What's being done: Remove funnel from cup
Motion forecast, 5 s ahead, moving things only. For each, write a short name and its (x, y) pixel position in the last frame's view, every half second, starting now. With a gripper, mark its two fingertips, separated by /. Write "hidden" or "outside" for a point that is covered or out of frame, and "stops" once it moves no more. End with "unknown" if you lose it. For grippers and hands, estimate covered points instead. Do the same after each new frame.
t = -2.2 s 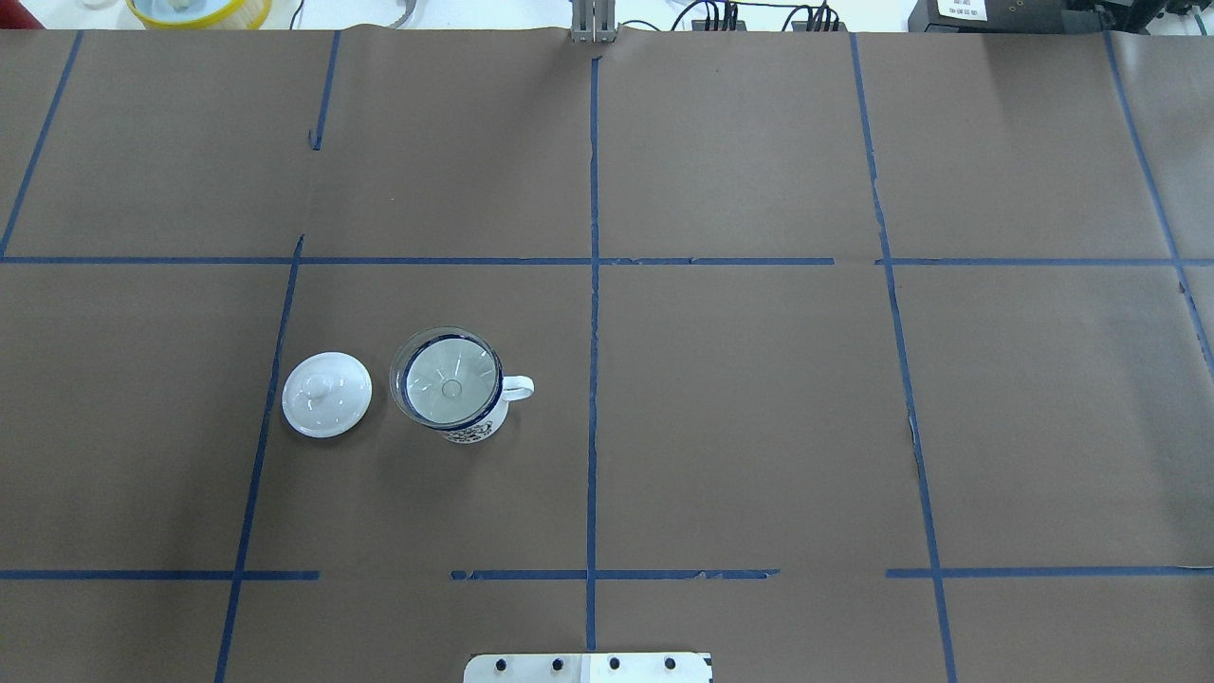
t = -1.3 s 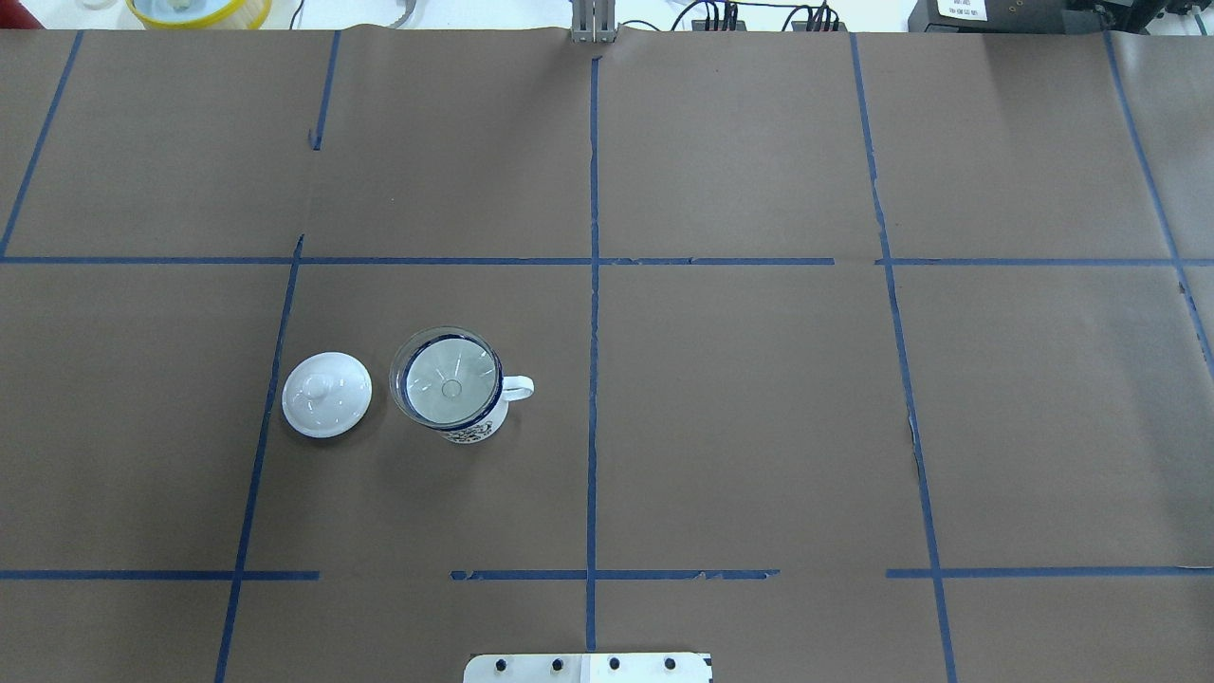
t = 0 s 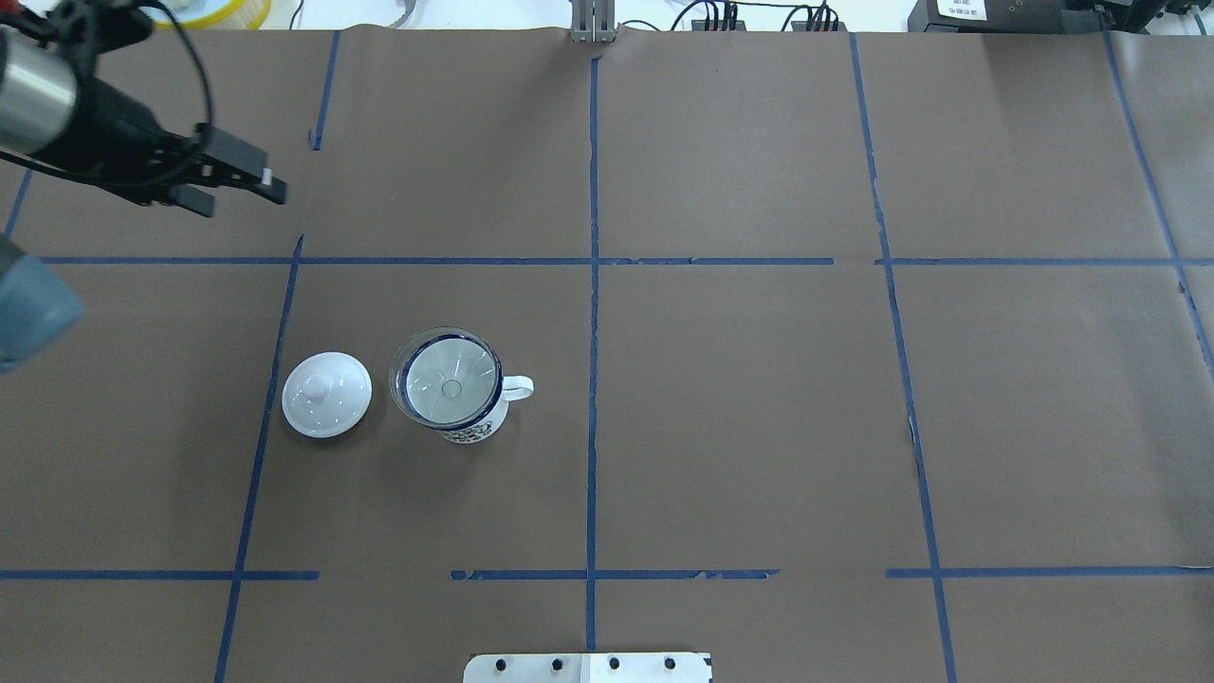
clear glass funnel: (446, 379) (446, 379) (446, 379) (445, 377) (433, 350) (420, 322) (393, 234) (415, 156) (406, 151) (404, 161) (411, 166)
robot's left gripper: (238, 211)/(306, 199) (438, 298)/(521, 280) (466, 355)/(541, 342) (472, 375)/(521, 368) (496, 373)/(499, 373) (489, 338)/(492, 337) (439, 187)/(442, 185) (437, 103)/(438, 101) (415, 109)/(416, 106) (409, 121)/(410, 119) (411, 133)/(420, 114)

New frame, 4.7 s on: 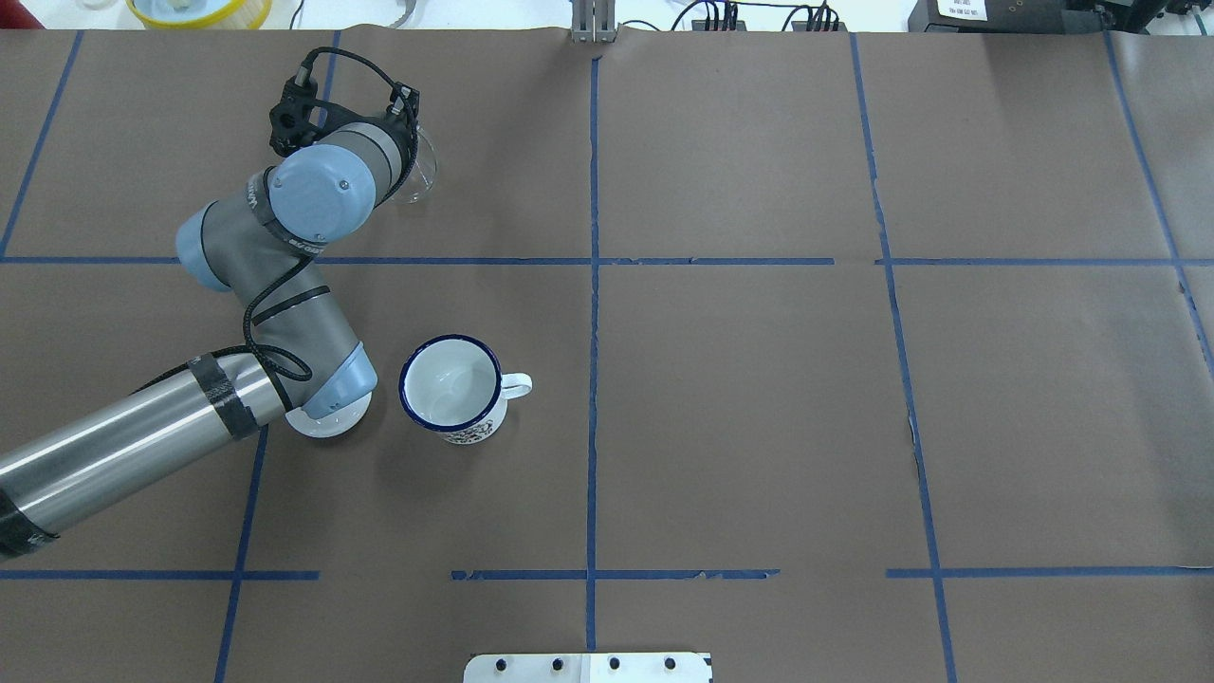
robot's left gripper: (410, 124)/(411, 122) (409, 137)/(426, 103) (382, 157)/(431, 111) (309, 186)/(384, 174) (256, 260)/(335, 272) (255, 347)/(333, 345) (295, 388)/(366, 381) (292, 390)/(363, 384) (278, 395)/(349, 389) (291, 394)/(349, 389) (307, 393)/(340, 390)

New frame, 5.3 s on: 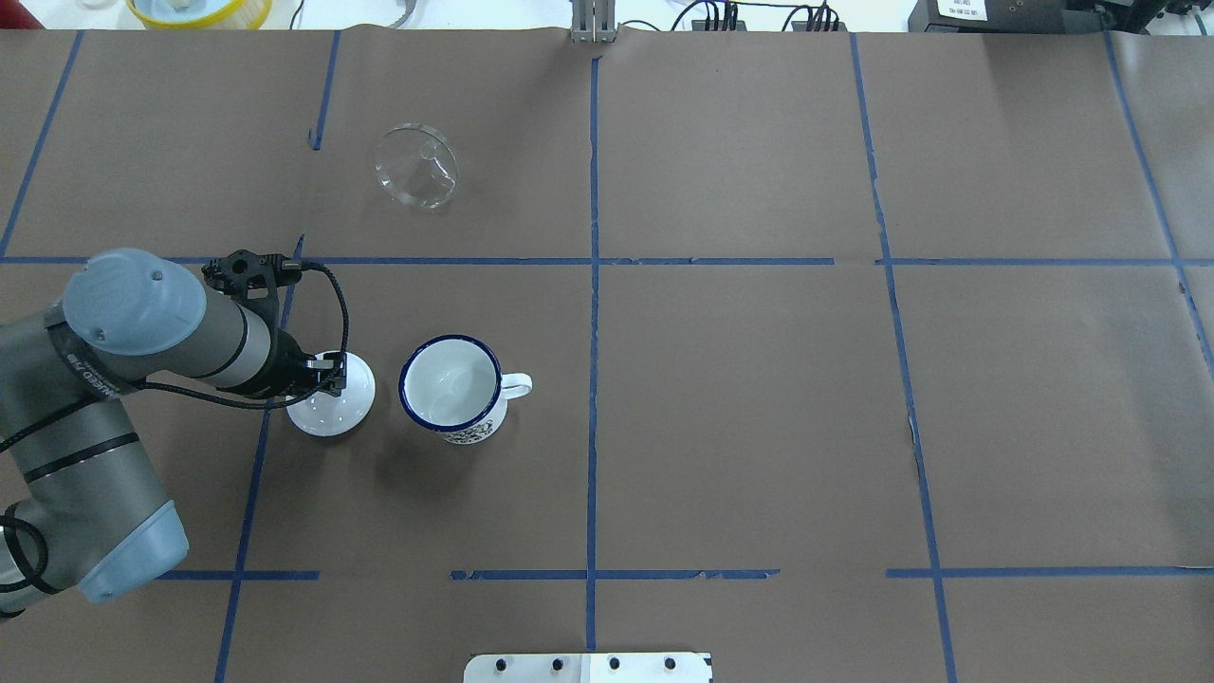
white round lid: (330, 393) (324, 372) (318, 351) (321, 334) (408, 357) (446, 368) (446, 371) (447, 376) stops
robot's left gripper: (309, 392)/(339, 389) (309, 388)/(336, 385) (295, 360)/(323, 357) (297, 327)/(331, 324) (391, 353)/(426, 346) (427, 358)/(459, 351) (431, 364)/(462, 358) (430, 373)/(461, 367) stops

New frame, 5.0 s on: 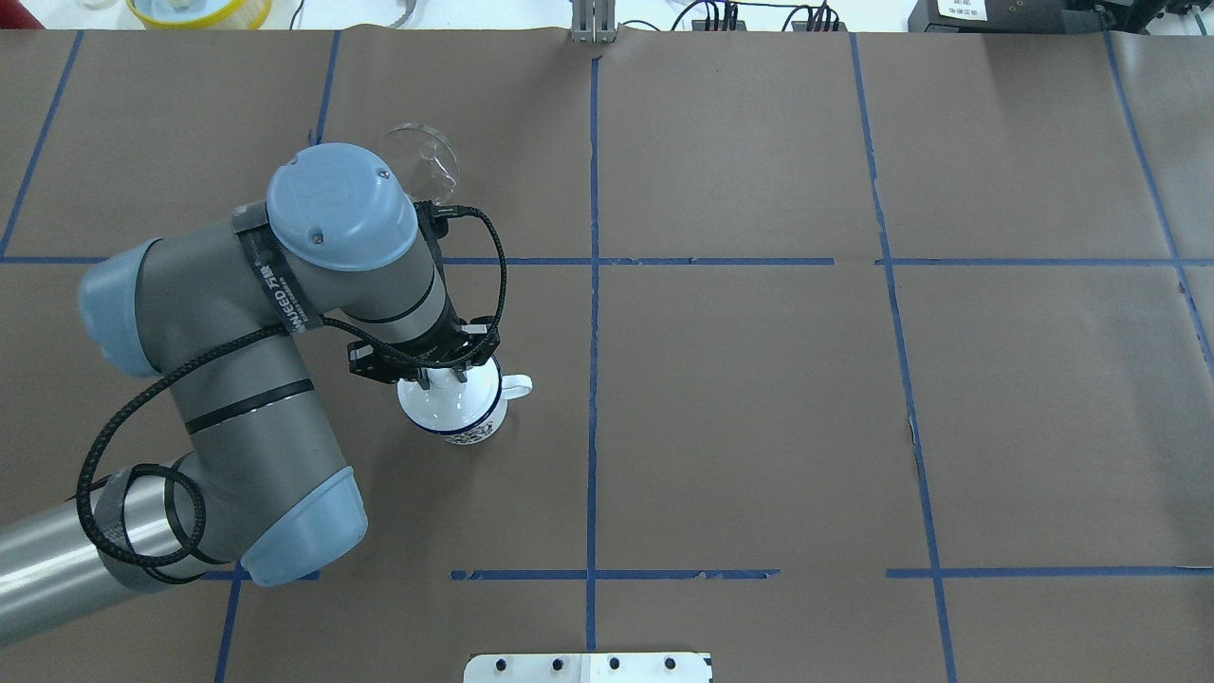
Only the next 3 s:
robot's left gripper: (430, 380)/(461, 375) (433, 377)/(464, 371) (419, 372)/(475, 362) (339, 338)/(424, 336) (176, 246)/(263, 250) outside/(19, 220) outside

